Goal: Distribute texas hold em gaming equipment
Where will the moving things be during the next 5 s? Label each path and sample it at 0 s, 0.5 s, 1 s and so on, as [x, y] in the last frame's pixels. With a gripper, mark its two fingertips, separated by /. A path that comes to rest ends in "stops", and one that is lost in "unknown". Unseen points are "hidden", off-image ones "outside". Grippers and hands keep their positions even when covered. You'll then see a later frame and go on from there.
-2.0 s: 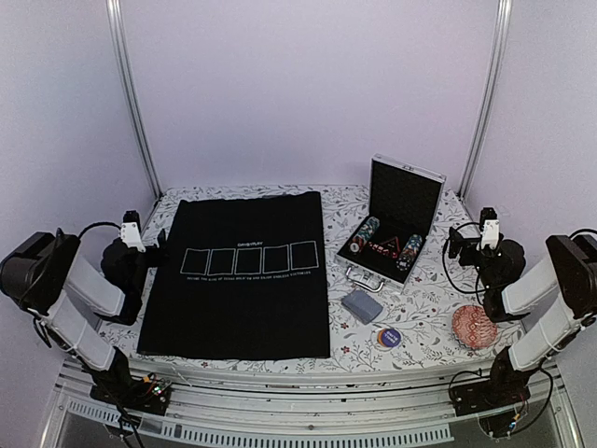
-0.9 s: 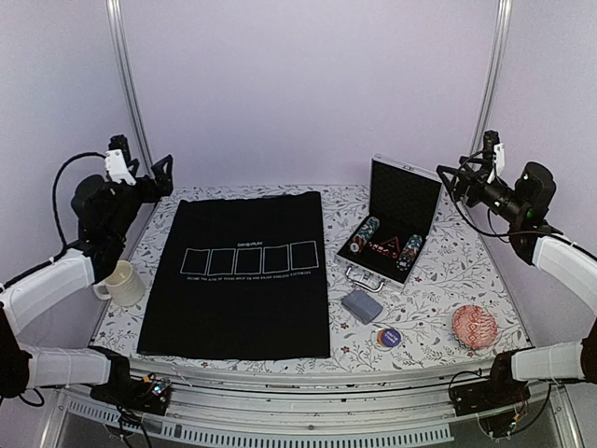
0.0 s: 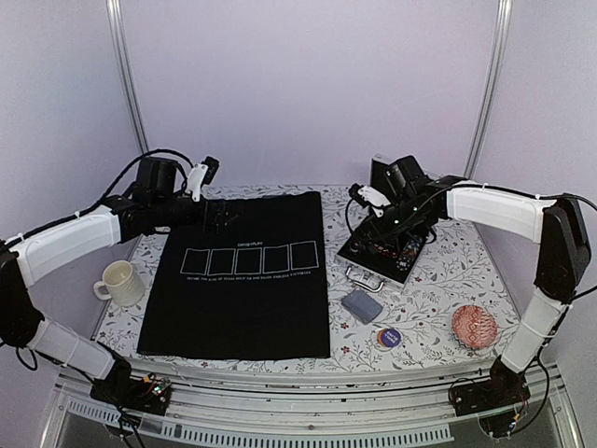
purple small blind button: [390, 337] [390, 337] [390, 337] [389, 338] [389, 339] [393, 337] [385, 331] [321, 314] [303, 334] stops
orange big blind button: [387, 337] [387, 337] [387, 337] [387, 337] hidden hidden hidden hidden [299, 336] stops
left gripper: [237, 216]/[227, 211] [240, 222]/[230, 216] [242, 225]/[232, 218] [243, 226]/[232, 219] [243, 227]/[232, 219] [243, 228]/[232, 219] [242, 228]/[232, 220] [239, 226]/[230, 218] stops
right gripper: [353, 240]/[359, 232] [369, 305]/[372, 294] [377, 338]/[381, 325] [379, 345]/[385, 332] [380, 346]/[387, 334] [384, 345]/[390, 334] [376, 338]/[381, 328] [315, 319]/[317, 309] [297, 339]/[300, 330] [307, 335]/[298, 322] [350, 354]/[342, 335]

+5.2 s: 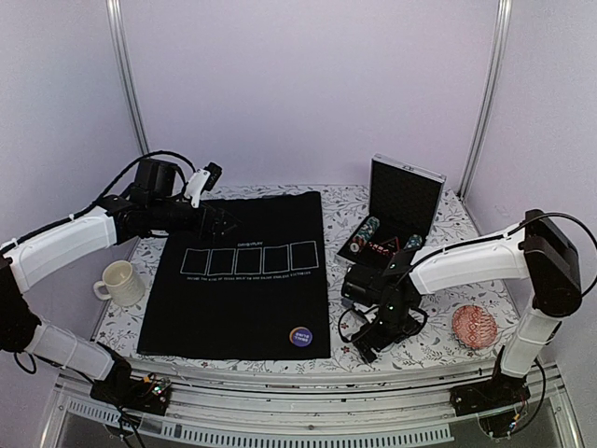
clear dealer button: hidden hidden [315, 290] [287, 270] [267, 256] [259, 243] [250, 223] [241, 200] [243, 211] [243, 217] [243, 217]
left gripper: [239, 223]/[229, 216] [239, 223]/[229, 216] [243, 223]/[241, 216] [255, 236]/[262, 226] [260, 248]/[267, 235] [258, 242]/[262, 233] [250, 225]/[252, 219] [238, 200]/[240, 195] [237, 210]/[245, 201] [232, 203]/[241, 193] [227, 203]/[232, 193]
right gripper: [368, 362]/[359, 342] [371, 355]/[365, 340] [342, 322]/[337, 311] [293, 281]/[290, 271] [276, 270]/[274, 259] [281, 272]/[278, 259] [295, 266]/[290, 250] [315, 249]/[308, 230] [317, 254]/[309, 234] [318, 255]/[309, 235] [314, 287]/[301, 269]

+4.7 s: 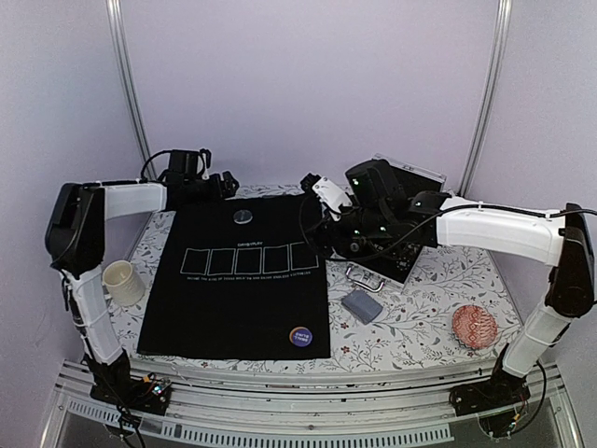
orange big blind button: [299, 336] hidden hidden [301, 338] [304, 336] [289, 335] stops
left gripper: [230, 193]/[238, 184] [224, 211]/[227, 201] [220, 222]/[220, 211] stops
right gripper: [316, 254]/[307, 234] [312, 316]/[295, 301] [311, 353]/[290, 341] [315, 350]/[294, 340] [318, 347]/[297, 336] [301, 348]/[283, 336] [305, 348]/[286, 335] [314, 349]/[293, 338] [303, 345]/[284, 337] [298, 343]/[280, 335] [303, 343]/[284, 333]

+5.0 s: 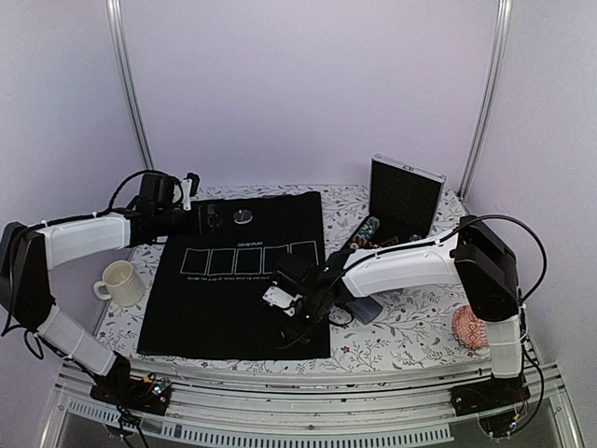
orange big blind button: [291, 332] [297, 334] [300, 335] [300, 332] [300, 331] [300, 332] [300, 332] [300, 332] [291, 348] stops
left gripper: [220, 224]/[220, 213] [220, 224]/[220, 213] [220, 224]/[220, 213] [220, 224]/[220, 213] [220, 224]/[220, 213] [220, 224]/[220, 213] [220, 224]/[220, 213] [218, 223]/[218, 212] [218, 223]/[218, 212] [217, 222]/[217, 211] [236, 236]/[240, 224]
right gripper: [302, 343]/[284, 333] [308, 346]/[290, 335] [314, 346]/[296, 333] [316, 341]/[299, 329] [311, 337]/[294, 329] [312, 338]/[297, 329] [313, 335]/[300, 326] [320, 307]/[309, 298] [322, 311]/[309, 299] [313, 326]/[301, 315] [323, 305]/[311, 291]

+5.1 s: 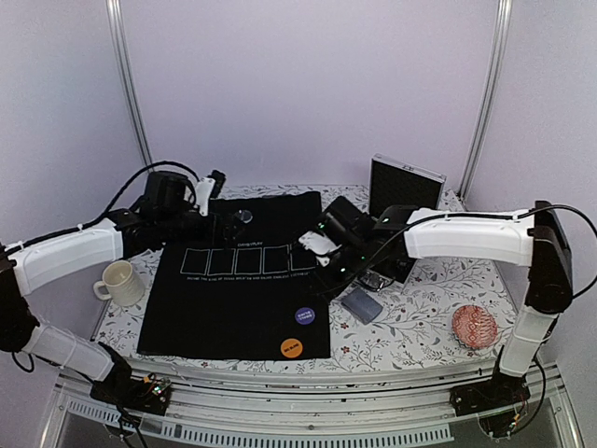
orange big blind button: [291, 348] [291, 348] [292, 347] hidden [274, 348] [249, 332] [203, 305] [172, 307] [164, 311] stops
left gripper: [239, 239]/[243, 226] [278, 350]/[296, 340] [282, 363]/[304, 353] [283, 360]/[304, 352] [272, 357]/[292, 348] [242, 338]/[259, 331] [198, 307]/[211, 304] [166, 307]/[181, 305] [155, 311]/[176, 308] [150, 282]/[177, 277] [151, 261]/[173, 252]
right gripper: [326, 301]/[313, 287] [356, 295]/[347, 282] [356, 298]/[345, 286] [354, 299]/[344, 288] [354, 300]/[343, 289] [351, 299]/[340, 287] [346, 296]/[334, 284] [344, 296]/[333, 283] [343, 295]/[332, 282] [323, 253]/[314, 240] [323, 232]/[317, 219]

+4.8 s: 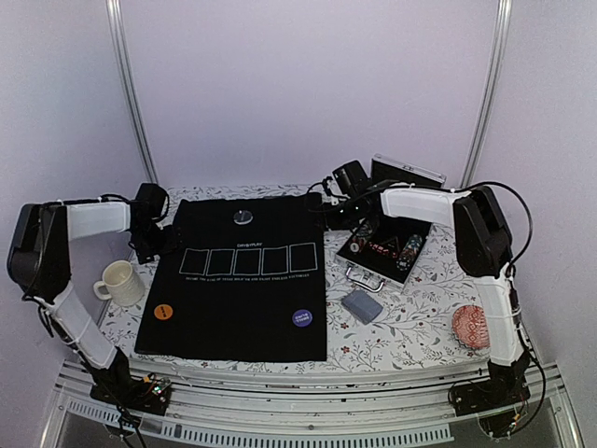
clear dealer button: [243, 217] [243, 217] [247, 216] [255, 216] stops
left gripper: [149, 261]/[175, 251] [155, 261]/[169, 253] [161, 260]/[171, 254] [170, 259]/[178, 253] [178, 235]/[183, 227] [186, 212]/[188, 200] [197, 215]/[197, 201] [197, 220]/[197, 206] [196, 222]/[196, 209] stops
right gripper: [323, 231]/[316, 217] [322, 234]/[318, 225] [326, 235]/[322, 229] [334, 235]/[330, 229] [335, 222]/[330, 211] [336, 209]/[330, 192] [348, 260]/[341, 248] [355, 246]/[348, 235] [356, 253]/[346, 243] stops

